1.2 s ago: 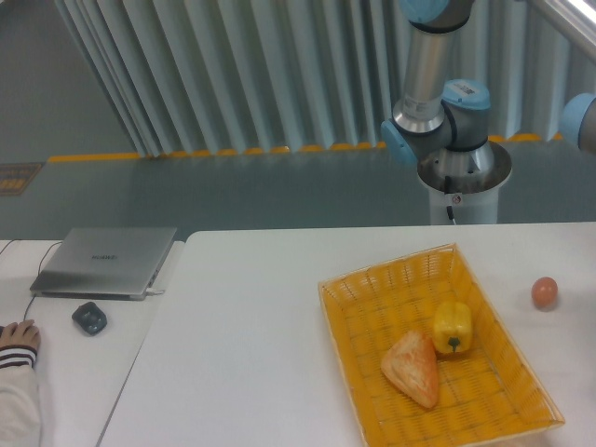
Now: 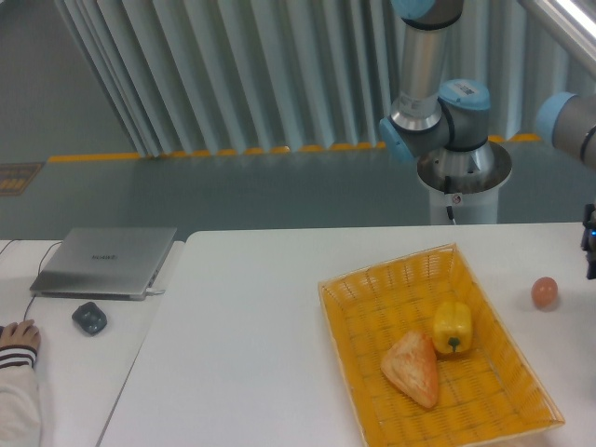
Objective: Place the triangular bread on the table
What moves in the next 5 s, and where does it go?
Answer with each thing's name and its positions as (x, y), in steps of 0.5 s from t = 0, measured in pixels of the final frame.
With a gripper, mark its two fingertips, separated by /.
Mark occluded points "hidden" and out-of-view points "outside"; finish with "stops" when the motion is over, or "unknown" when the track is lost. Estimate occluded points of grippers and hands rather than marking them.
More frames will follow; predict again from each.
triangular bread: (413, 368) (413, 368) (413, 368) (413, 368) (413, 369) (413, 370) (413, 373) (413, 373) (409, 366) (422, 350) (479, 341)
gripper: outside (533, 328)/(500, 292) (481, 326)/(448, 293) (439, 338)/(406, 308) (445, 363)/(412, 333) (442, 375)/(409, 346) (441, 377)/(411, 350) (432, 373)/(419, 361) (425, 364)/(424, 364) (421, 342)/(419, 340) (487, 336)/(483, 333)

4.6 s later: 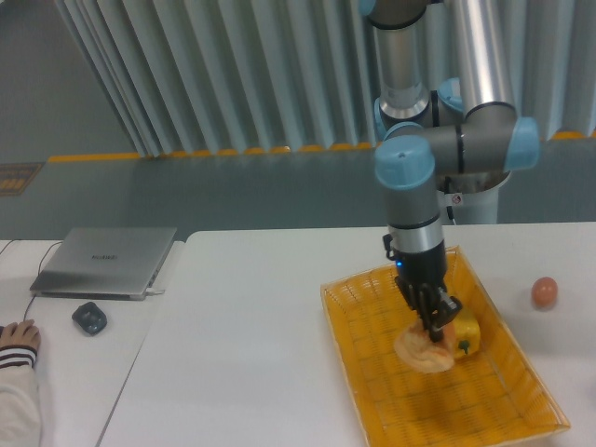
triangular bread: (426, 346) (495, 339) (557, 327) (592, 320) hidden hidden hidden hidden hidden hidden hidden
gripper: (432, 340)/(430, 339) (507, 333)/(503, 330) (591, 326)/(586, 323) outside outside outside outside outside outside outside outside/(593, 271)

